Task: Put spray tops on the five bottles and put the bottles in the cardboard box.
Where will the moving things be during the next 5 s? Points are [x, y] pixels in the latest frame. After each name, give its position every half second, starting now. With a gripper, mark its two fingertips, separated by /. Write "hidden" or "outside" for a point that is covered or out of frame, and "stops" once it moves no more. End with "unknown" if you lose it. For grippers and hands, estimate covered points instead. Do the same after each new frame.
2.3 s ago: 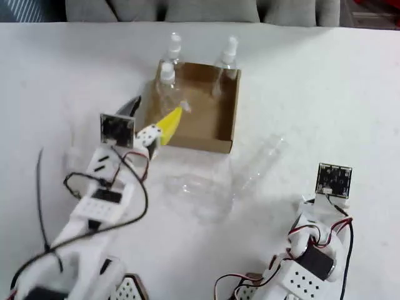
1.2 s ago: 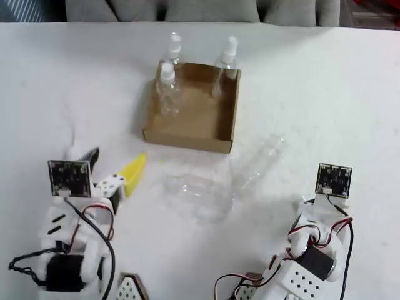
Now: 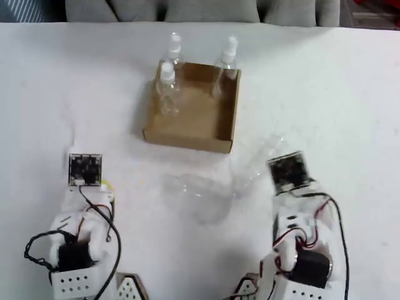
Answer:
clear plastic bottle: [198, 191] [198, 191] hidden hidden hidden hidden hidden hidden hidden [173, 197] [173, 198]
right gripper: [293, 193]/[284, 195] [242, 185]/[234, 193] [199, 184]/[198, 212] [192, 182]/[192, 215] [188, 182]/[186, 215] [189, 179]/[186, 211] [191, 177]/[186, 206] [191, 177]/[184, 201] [189, 178]/[175, 197] [184, 180]/[163, 191] [182, 181]/[157, 188]

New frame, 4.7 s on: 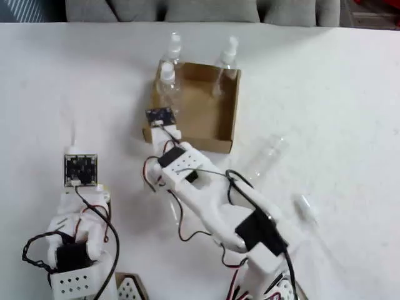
clear plastic bottle: [173, 197] [173, 198] [144, 198] [152, 199] [152, 198] [152, 198] [152, 198] [148, 196] stops
left gripper: [88, 180]/[98, 182] [86, 181]/[99, 182] [86, 184]/[110, 181] [84, 181]/[112, 179] [102, 182]/[137, 182] [121, 185]/[154, 182] [129, 185]/[156, 179] [131, 187]/[158, 180] [134, 189]/[161, 182] [136, 190]/[164, 184] [136, 191]/[164, 185]
right gripper: [182, 181]/[158, 188] [182, 180]/[157, 187] [221, 159]/[198, 169] [225, 159]/[201, 167] stops

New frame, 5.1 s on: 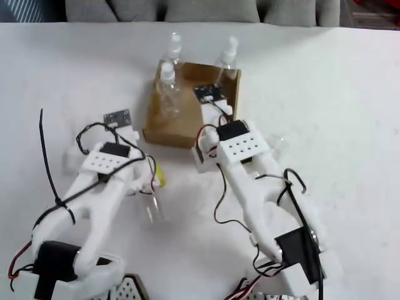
clear plastic bottle: [148, 194] [150, 196] [148, 196] [149, 199] [150, 200] [148, 201] [148, 201] [146, 200] [116, 192] [58, 187] [27, 185]
left gripper: [136, 191]/[164, 185] [138, 195]/[166, 189] [136, 196]/[164, 193] [136, 197]/[163, 198] [136, 196]/[169, 199] [132, 191]/[168, 193] [136, 190]/[166, 193] [136, 190]/[163, 193] [103, 182]/[129, 182] [43, 181]/[69, 175] [11, 179]/[36, 169]
right gripper: [225, 159]/[201, 167] [225, 159]/[201, 167] [225, 159]/[201, 167] [225, 159]/[201, 167] [225, 159]/[201, 167] [225, 159]/[201, 167] [225, 159]/[201, 167] [225, 159]/[201, 167] [225, 161]/[201, 170] [191, 173]/[170, 188] [146, 158]/[126, 177]

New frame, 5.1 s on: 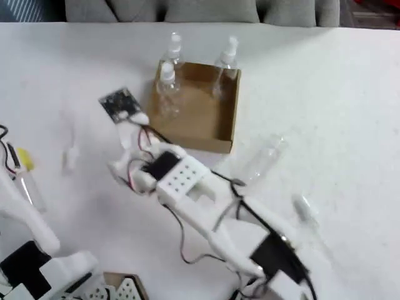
clear plastic bottle: [23, 184] [18, 183] [13, 183] [14, 183] [14, 183] [66, 170] [102, 179] [113, 194] stops
white spray top: [71, 148] hidden hidden hidden hidden hidden hidden hidden [191, 189] stops
left gripper: [6, 179]/[31, 168] [2, 177]/[26, 166] [0, 177]/[21, 166] [0, 177]/[21, 166] [0, 177]/[21, 166] [55, 162]/[82, 159] [91, 169]/[118, 171] [102, 184]/[129, 187] [104, 187]/[132, 190] [103, 187]/[131, 189] [101, 186]/[129, 188]
right gripper: [138, 154]/[118, 172] [104, 151]/[84, 166] [81, 150]/[61, 163] [79, 156]/[65, 164] [83, 157]/[75, 163] [119, 158]/[111, 165] [152, 174]/[144, 181] [190, 190]/[182, 198] [206, 188]/[197, 197] [225, 176]/[212, 186] [217, 184]/[203, 200]

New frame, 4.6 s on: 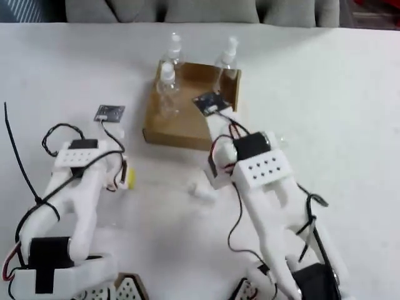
white spray top: [191, 189] [191, 189] [191, 189] [193, 197] hidden hidden hidden hidden [214, 227] [207, 226] [207, 226]
right gripper: [229, 173]/[215, 184] [214, 186]/[200, 204] [209, 190]/[197, 211] [208, 195]/[199, 209] [228, 206]/[227, 223] [229, 206]/[227, 221] [236, 205]/[231, 218] [243, 204]/[235, 215] [241, 204]/[229, 213] [233, 202]/[218, 214] [223, 202]/[208, 214]

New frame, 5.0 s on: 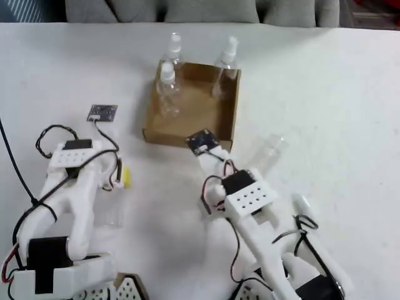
clear plastic bottle: [110, 196] [110, 196] [110, 196] [110, 196] [110, 196] [110, 196] [110, 195] [110, 195] [110, 194] [111, 193] [125, 183]
white spray top: [207, 226] [207, 226] [207, 226] [207, 226] [208, 226] [216, 225] [236, 223] [235, 224] [233, 225] [235, 224] [238, 221]
left gripper: [100, 186]/[127, 187] [100, 185]/[127, 186] [100, 184]/[127, 186] [100, 184]/[127, 186] [100, 184]/[127, 186] [100, 184]/[127, 186] [100, 184]/[127, 185] [100, 183]/[127, 185] [100, 182]/[127, 184] [102, 182]/[129, 183] [117, 169]/[144, 173]
right gripper: [223, 202]/[208, 214] [220, 204]/[205, 217] [218, 206]/[202, 219] [215, 210]/[202, 221] [214, 212]/[203, 222] [219, 210]/[211, 218] [240, 203]/[230, 209] [238, 207]/[228, 213] [236, 210]/[226, 216] [238, 210]/[228, 217] [248, 193]/[238, 199]

